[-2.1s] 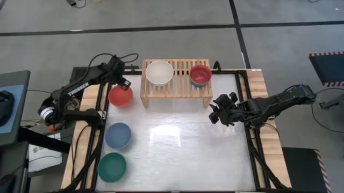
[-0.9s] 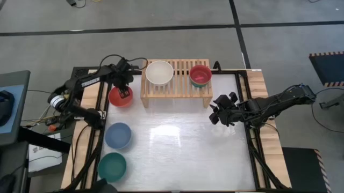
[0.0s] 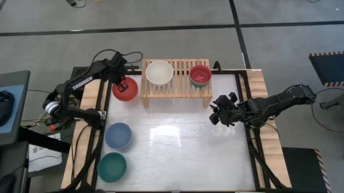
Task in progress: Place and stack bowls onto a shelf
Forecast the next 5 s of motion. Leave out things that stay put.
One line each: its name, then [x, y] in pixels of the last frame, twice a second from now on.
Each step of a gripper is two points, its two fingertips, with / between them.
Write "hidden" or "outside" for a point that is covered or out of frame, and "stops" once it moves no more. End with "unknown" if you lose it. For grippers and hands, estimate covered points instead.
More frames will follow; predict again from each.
red bowl: [125, 89] [128, 66] [138, 68] [148, 70] [159, 72] stops
robot's left gripper: [119, 80]/[119, 80] [119, 57]/[119, 57] [140, 54]/[140, 54] [148, 59]/[149, 59] [146, 58]/[149, 63] [137, 92]/[138, 98] [134, 114]/[134, 120] [132, 115]/[132, 121] [128, 117]/[128, 123] [121, 110]/[123, 115] [120, 112]/[122, 117]
robot's right gripper: [210, 105]/[213, 102] [209, 105]/[212, 102] [209, 105]/[212, 102] [208, 105]/[211, 102] [208, 105]/[211, 102] [200, 106]/[203, 103] [196, 108]/[199, 104] [176, 119]/[177, 115] [154, 130]/[153, 126] [136, 136]/[134, 131] [132, 145]/[128, 139]

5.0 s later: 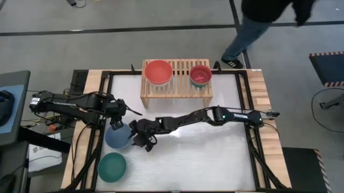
blue bowl: [118, 136] [120, 133] [140, 127] [154, 133] [159, 133] [157, 127] [154, 121] [155, 101] [157, 79] [159, 66] [159, 69]
robot's left gripper: [120, 112]/[122, 117] [120, 110]/[122, 115] [126, 113]/[125, 118] [141, 130]/[139, 135] [149, 135]/[145, 139] [146, 137]/[146, 138] [147, 131]/[147, 132] [141, 119]/[141, 119] [147, 93]/[147, 93] [149, 78]/[149, 78] [151, 77]/[151, 77]
robot's right gripper: [132, 145]/[128, 139] [132, 142]/[129, 138] [147, 138]/[147, 138] [166, 143]/[165, 143] [169, 144]/[169, 143] [174, 142]/[172, 139] [167, 146]/[165, 142] [170, 136]/[168, 132] [170, 136]/[170, 133] [173, 141]/[172, 137] [173, 140]/[172, 136]

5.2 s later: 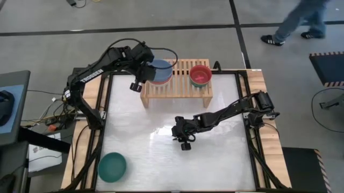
green bowl: [112, 167] [112, 167] [112, 167] [112, 167] [111, 169] [111, 169] [111, 169] [113, 165] [121, 154] [128, 136] [129, 103]
robot's left gripper: [151, 76]/[150, 78] [139, 70]/[139, 78] [121, 112]/[121, 119] [119, 144]/[118, 150] [118, 147]/[116, 153] [119, 150]/[117, 157] [116, 154]/[114, 161] [120, 152]/[120, 152] [127, 141]/[127, 141] [129, 123]/[129, 123] [124, 93]/[124, 93]
robot's right gripper: [173, 140]/[172, 136] [171, 138]/[170, 134] [166, 132]/[167, 128] [166, 128]/[167, 125] [166, 127]/[167, 124] [166, 127]/[167, 123] [166, 126]/[167, 122] [166, 125]/[168, 121] [171, 126]/[172, 122] [177, 124]/[178, 121] [177, 124]/[178, 121]

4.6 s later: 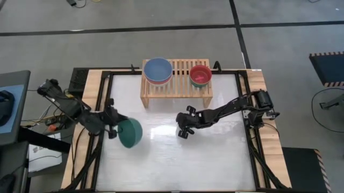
green bowl: [130, 133] [129, 95] [144, 69] [155, 61] [158, 67] stops
robot's left gripper: [128, 119]/[128, 119] [121, 83]/[121, 83] [135, 54]/[135, 54] [147, 52]/[147, 52] [148, 54]/[150, 56] [141, 40]/[145, 45] [144, 47]/[148, 51] [145, 42]/[149, 46] [149, 52]/[152, 56] [143, 47]/[147, 52] [147, 90]/[147, 92]
robot's right gripper: [178, 124]/[179, 120] [177, 124]/[178, 121] [175, 124]/[176, 121] [176, 128]/[176, 125] [176, 128]/[176, 125] [175, 128]/[176, 125] [175, 130]/[176, 127] [175, 130]/[176, 126] [175, 130]/[176, 126] [174, 128]/[175, 124] [173, 125]/[173, 124]

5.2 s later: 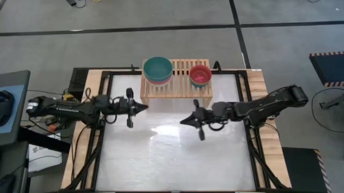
robot's left gripper: [148, 105]/[148, 106] [145, 113]/[145, 113] [137, 106]/[137, 106] [133, 109]/[133, 109] [134, 110]/[134, 110] [135, 112]/[135, 112] [135, 116]/[135, 116] [135, 108]/[135, 108] [136, 110]/[136, 110] [134, 110]/[134, 110] [135, 114]/[135, 114]
robot's right gripper: [179, 122]/[179, 122] [200, 107]/[200, 107] [213, 104]/[213, 104] [215, 109]/[215, 109] [217, 110]/[217, 110] [217, 109]/[217, 108] [217, 112]/[217, 112] [217, 117]/[217, 117] stops

